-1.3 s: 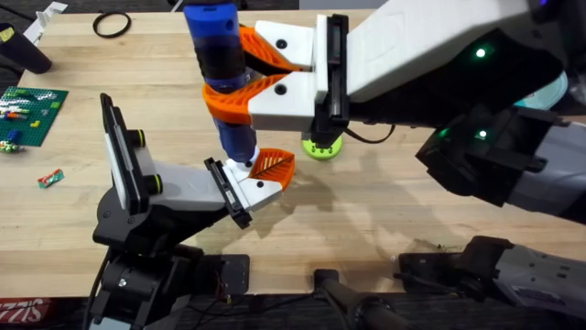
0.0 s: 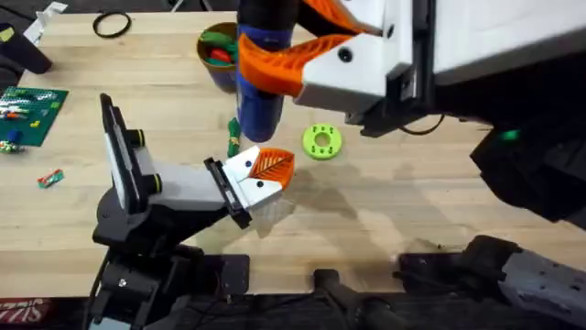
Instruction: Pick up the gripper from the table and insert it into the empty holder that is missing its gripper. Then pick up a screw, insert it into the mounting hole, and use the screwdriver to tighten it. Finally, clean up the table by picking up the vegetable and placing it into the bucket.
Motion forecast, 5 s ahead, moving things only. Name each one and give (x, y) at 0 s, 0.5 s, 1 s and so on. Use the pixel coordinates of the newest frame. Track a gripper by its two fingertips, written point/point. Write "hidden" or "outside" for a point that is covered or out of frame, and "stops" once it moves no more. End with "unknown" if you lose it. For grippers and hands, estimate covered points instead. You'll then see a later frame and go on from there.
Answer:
blue and black electric screwdriver: (264, 53) (245, 67) (234, 73) (234, 72) (234, 70) (233, 69) (232, 69) (231, 71) (231, 73) (232, 65) (240, 55)
robot's right gripper: (243, 13)/(244, 9) (216, 63)/(216, 60) (216, 61)/(216, 57) (216, 58)/(217, 54) (215, 58)/(216, 55) (214, 52)/(214, 48) (213, 57)/(213, 54) (213, 58)/(213, 56) (214, 62)/(215, 60) (213, 61)/(214, 58) outside

